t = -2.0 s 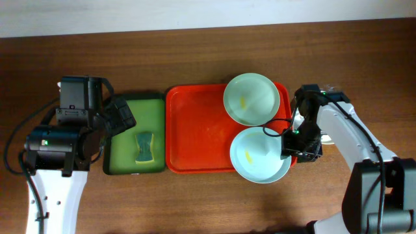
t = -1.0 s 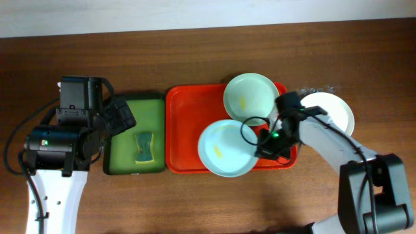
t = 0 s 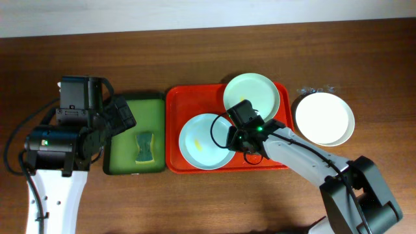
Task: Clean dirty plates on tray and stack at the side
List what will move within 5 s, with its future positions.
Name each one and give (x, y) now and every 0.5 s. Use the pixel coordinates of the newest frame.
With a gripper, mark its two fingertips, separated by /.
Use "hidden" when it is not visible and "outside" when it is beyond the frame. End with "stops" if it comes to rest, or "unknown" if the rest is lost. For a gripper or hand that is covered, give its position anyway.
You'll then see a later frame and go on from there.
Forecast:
green and yellow sponge: (144, 148) (144, 148) (144, 148) (144, 148) (144, 148) (144, 148) (144, 148) (145, 143) (144, 138) (144, 133) (142, 124)
robot's left gripper: (87, 127)/(124, 111) (87, 127)/(124, 111) (83, 123)/(121, 107) (81, 124)/(119, 107) (129, 143)/(146, 139) (139, 147)/(155, 146) (142, 148)/(152, 147) (146, 150)/(146, 150) (141, 142)/(149, 142) (144, 147)/(149, 147) (141, 128)/(141, 128)
robot's right gripper: (232, 142)/(240, 144) (236, 142)/(240, 143) (238, 143)/(238, 143) (237, 143)/(238, 143) (238, 143)/(238, 143) (238, 143)/(238, 143) (238, 143)/(238, 143) (236, 142)/(240, 143) (238, 143)/(238, 143) (238, 143)/(238, 143) (230, 141)/(231, 141)

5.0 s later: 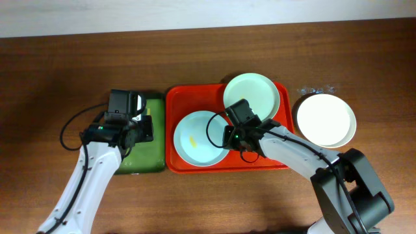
green and yellow sponge: (142, 124) (153, 122) (177, 129) (183, 137) (193, 138) (188, 131) (200, 136) (185, 133) (196, 138) (141, 137) (140, 150)
robot's left gripper: (141, 128)/(141, 128) (143, 125)/(143, 125) (174, 130)/(174, 130) (183, 138)/(183, 138) (203, 142)/(203, 142) (186, 137)/(186, 137) (203, 140)/(203, 140) (186, 135)/(186, 135) (196, 140)/(196, 140) (138, 140)/(138, 140) (127, 150)/(146, 147)

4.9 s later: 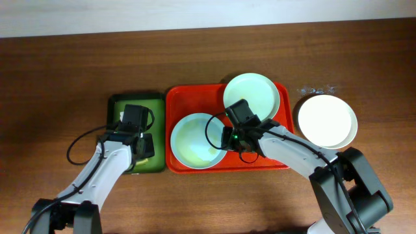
light blue plate: (199, 141) (199, 141) (200, 140) (208, 136) (212, 128) (202, 117) (184, 110) (165, 108) (148, 98) (144, 95) (149, 101)
robot's left gripper: (130, 151)/(144, 148) (103, 123)/(134, 110) (106, 123)/(137, 110) (106, 123)/(137, 110) (106, 123)/(137, 110) (83, 134)/(112, 116) (78, 137)/(106, 117) stops
robot's right gripper: (228, 143)/(228, 143) (227, 143)/(233, 144) (229, 142)/(231, 143) (235, 145)/(236, 145) (242, 129)/(242, 129) (237, 119)/(237, 119) (215, 110)/(216, 110) (192, 111)/(192, 111) (176, 95)/(176, 95) (159, 83)/(159, 83) (161, 83)/(161, 83)

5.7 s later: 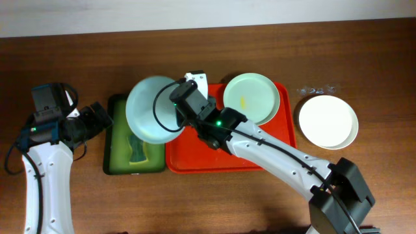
light blue plate: (157, 109) (208, 121) (282, 110) (328, 123) stops
pale green plate: (252, 99) (252, 99) (252, 99) (252, 99) (252, 99) (252, 99) (249, 100) (212, 130) (198, 142) stops
robot's right gripper: (188, 103)/(188, 103) (226, 118)/(226, 118) (321, 119)/(321, 119) (356, 134)/(366, 143) (293, 110)/(312, 120) (271, 98)/(286, 101) (275, 106)/(275, 106) (228, 139)/(228, 139) (223, 135)/(245, 139) (222, 134)/(249, 137) (224, 139)/(252, 141)

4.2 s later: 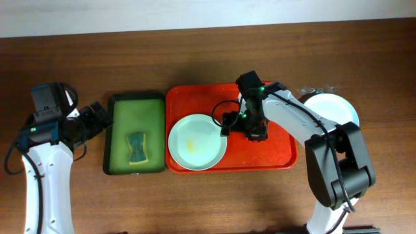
pale green plate: (198, 142) (198, 142) (198, 142) (198, 142) (198, 142) (206, 141) (208, 140) (204, 140) (200, 140) (201, 135) (202, 135)
green and yellow sponge: (137, 148) (137, 148) (137, 148) (138, 149) (138, 149) (138, 148) (137, 142) (141, 132) (167, 131) (185, 131) (201, 133)
robot's left gripper: (78, 137)/(106, 117) (78, 137)/(106, 116) (109, 137)/(128, 124) (131, 148)/(144, 144) (138, 151)/(138, 151) (138, 149)/(138, 149) (139, 149)/(139, 149) (138, 130)/(138, 130) (173, 131)/(173, 131) (185, 130)/(185, 130) (200, 125)/(200, 125)
robot's right gripper: (222, 135)/(248, 139) (222, 133)/(249, 137) (224, 139)/(252, 140) (224, 139)/(252, 140) (224, 139)/(245, 139) (236, 141)/(237, 141) (238, 140)/(238, 140) (230, 143)/(230, 143) (227, 143)/(227, 143) (229, 135)/(229, 135) (229, 135)/(229, 136)

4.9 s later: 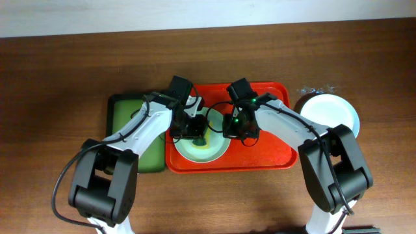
green and yellow sponge: (201, 133) (202, 134) (203, 134) (171, 129) (143, 127) (133, 132) (135, 138) stops
robot's left gripper: (203, 134)/(203, 134) (191, 130)/(191, 130) (204, 136)/(204, 136) (188, 132)/(188, 132) (167, 124)/(167, 124) (131, 135)/(131, 135) (118, 128)/(148, 122) (107, 116)/(141, 108) stops

